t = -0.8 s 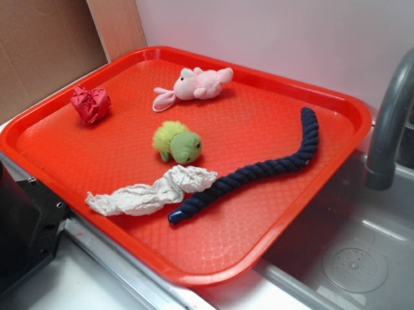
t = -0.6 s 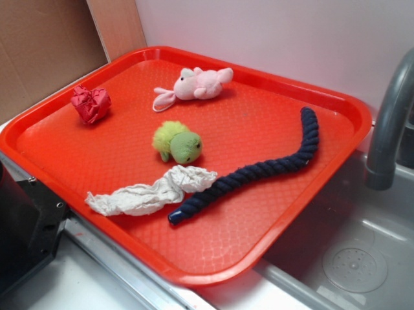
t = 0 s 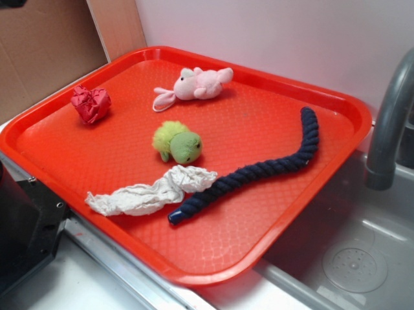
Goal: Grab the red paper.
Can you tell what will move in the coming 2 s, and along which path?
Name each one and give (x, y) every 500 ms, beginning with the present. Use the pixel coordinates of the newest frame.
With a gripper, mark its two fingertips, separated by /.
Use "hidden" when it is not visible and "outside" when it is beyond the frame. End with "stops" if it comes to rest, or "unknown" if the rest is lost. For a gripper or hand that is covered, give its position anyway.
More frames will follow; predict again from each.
robot's right gripper: outside/(13, 4) outside/(41, 40) (47, 86)/(89, 71) (70, 107)/(110, 96) (85, 116)/(113, 108)

